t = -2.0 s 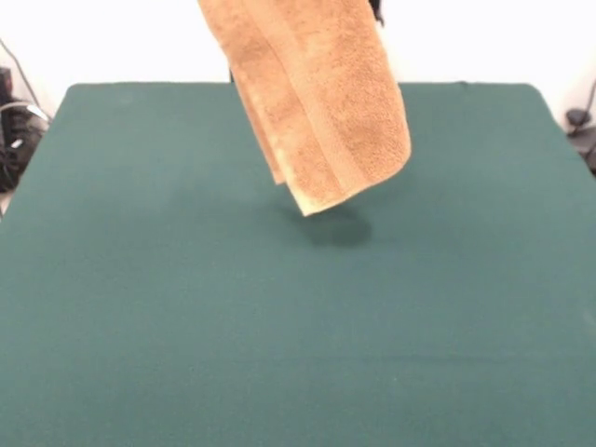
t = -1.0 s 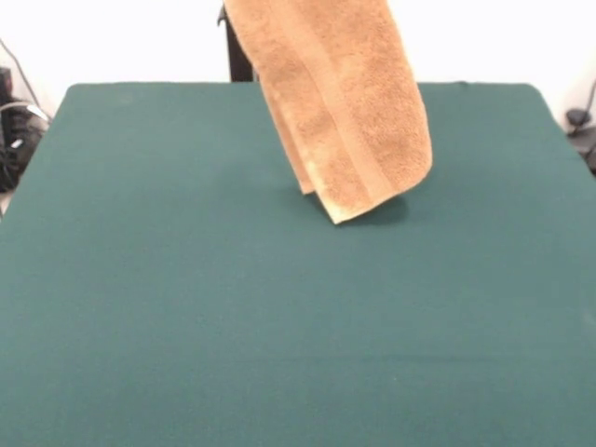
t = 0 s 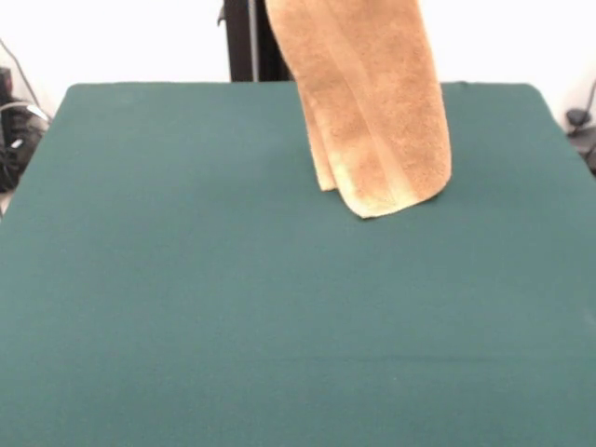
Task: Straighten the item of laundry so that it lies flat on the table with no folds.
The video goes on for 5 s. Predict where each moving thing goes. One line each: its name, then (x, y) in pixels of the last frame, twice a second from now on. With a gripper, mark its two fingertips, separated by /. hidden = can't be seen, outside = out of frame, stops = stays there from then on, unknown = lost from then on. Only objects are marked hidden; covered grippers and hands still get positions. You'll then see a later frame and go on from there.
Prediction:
orange towel: (366, 91) (372, 96) (375, 101) (377, 105) (378, 106) (375, 106) (372, 104) (344, 98) (237, 90) (148, 90) (98, 97)
robot gripper: outside outside (399, 3)/(409, 5) (395, 14)/(405, 16) (388, 19)/(397, 20) (376, 19)/(385, 18) (364, 16)/(373, 14) outside outside outside outside

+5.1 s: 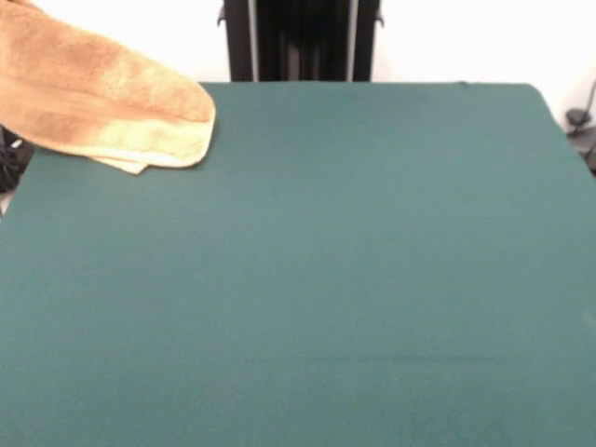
orange towel: (88, 98) (84, 101) (84, 102) (85, 105) (86, 107) (86, 108) (87, 111) (91, 117) (94, 123) (94, 129) (95, 144)
robot gripper: outside (6, 19)/(14, 15) (6, 24)/(15, 20) (5, 35)/(13, 31) (4, 47)/(13, 44) (3, 51)/(11, 47) (2, 69)/(10, 66) (4, 105)/(11, 101) (5, 141)/(14, 137) (6, 159)/(15, 156) (16, 195)/(26, 193)

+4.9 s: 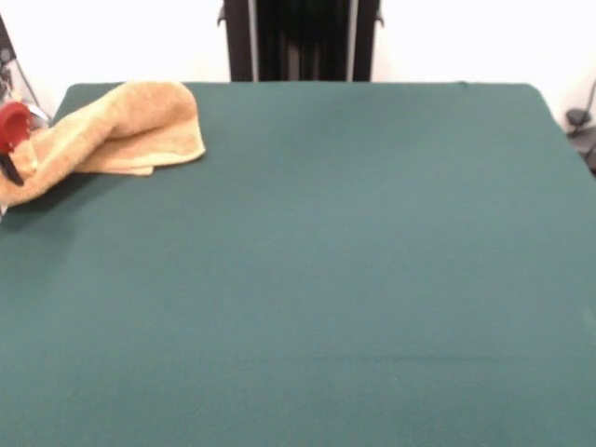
orange towel: (96, 140) (89, 161) (88, 162) (86, 161) (75, 154) (48, 168) (42, 174) (41, 176) (39, 178) (42, 176) (47, 171)
robot gripper: (13, 186)/(22, 184) (30, 230)/(39, 229) (27, 233)/(36, 231) (23, 230)/(33, 228) (0, 195)/(5, 192) outside outside outside outside outside outside

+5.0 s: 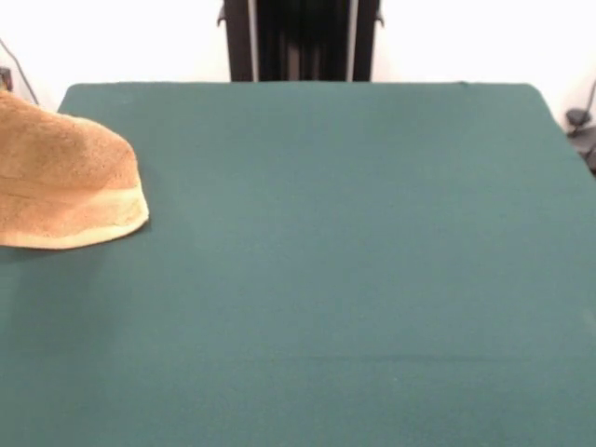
orange towel: (47, 171) (53, 164) (62, 164) (59, 161) (51, 166) (49, 167) (52, 165) (64, 169) (99, 178) (131, 174) (130, 163)
robot gripper: outside (40, 85)/(50, 81) (71, 86)/(82, 82) (61, 78)/(71, 75) (25, 79)/(36, 75) (19, 79)/(29, 75) (32, 80)/(42, 76) (74, 91)/(84, 88) (158, 107)/(169, 105) (197, 106)/(208, 105) (187, 90)/(198, 88)

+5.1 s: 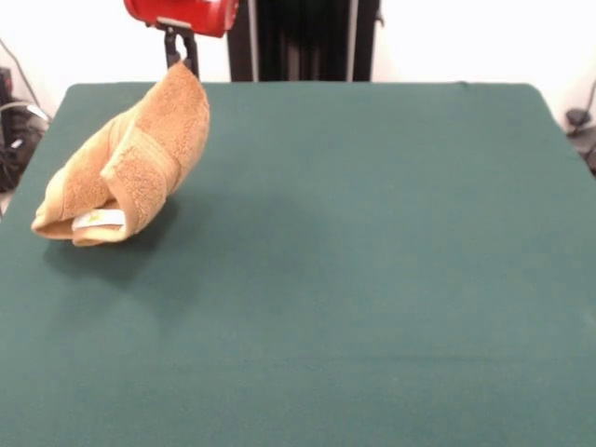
orange towel: (129, 161) (133, 160) (137, 179) (150, 204) (155, 209) (142, 200) (113, 166) (98, 112) (111, 115) (111, 116) (133, 116)
robot gripper: (184, 87)/(196, 85) (191, 84)/(202, 83) (198, 113)/(209, 113) (227, 166)/(238, 167) (248, 188)/(259, 188) (214, 158)/(225, 157) (160, 103)/(171, 101) outside outside outside outside

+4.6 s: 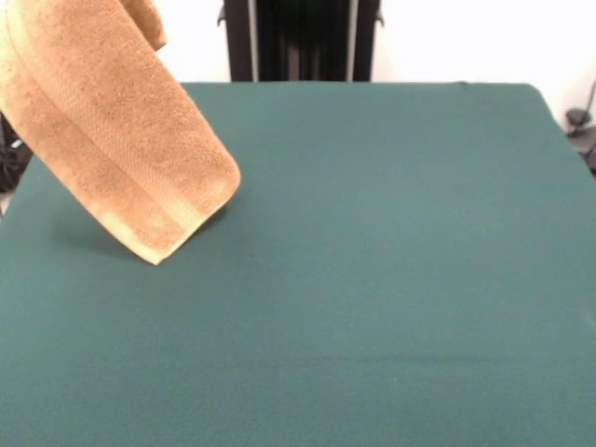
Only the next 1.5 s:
orange towel: (112, 115) (139, 117) (168, 120) (200, 126)

